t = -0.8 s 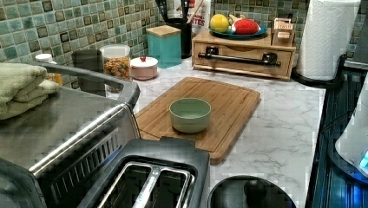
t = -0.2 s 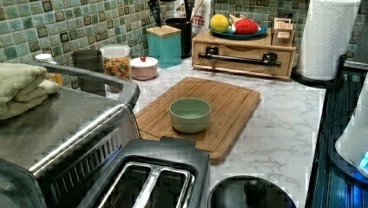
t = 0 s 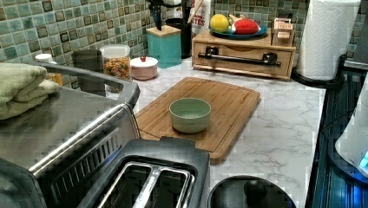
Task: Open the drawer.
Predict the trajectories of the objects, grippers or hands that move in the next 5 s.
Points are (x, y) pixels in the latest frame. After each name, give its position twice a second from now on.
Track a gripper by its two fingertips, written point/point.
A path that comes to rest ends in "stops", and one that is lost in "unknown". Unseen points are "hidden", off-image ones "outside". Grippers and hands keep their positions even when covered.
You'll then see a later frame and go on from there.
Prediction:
wooden drawer with black handle: (244, 53) (244, 53) (244, 53) (244, 53) (244, 53) (244, 53) (244, 53) (244, 53) (244, 54) (243, 55) (239, 61)
black robot gripper: (159, 30)/(186, 24) (184, 47)/(202, 37) (207, 53)/(220, 41) (216, 46)/(229, 34) (215, 43)/(227, 33) (214, 52)/(224, 39) (218, 60)/(227, 47) (223, 75)/(232, 61) (226, 84)/(235, 71) (223, 85)/(234, 73) (215, 94)/(228, 81)

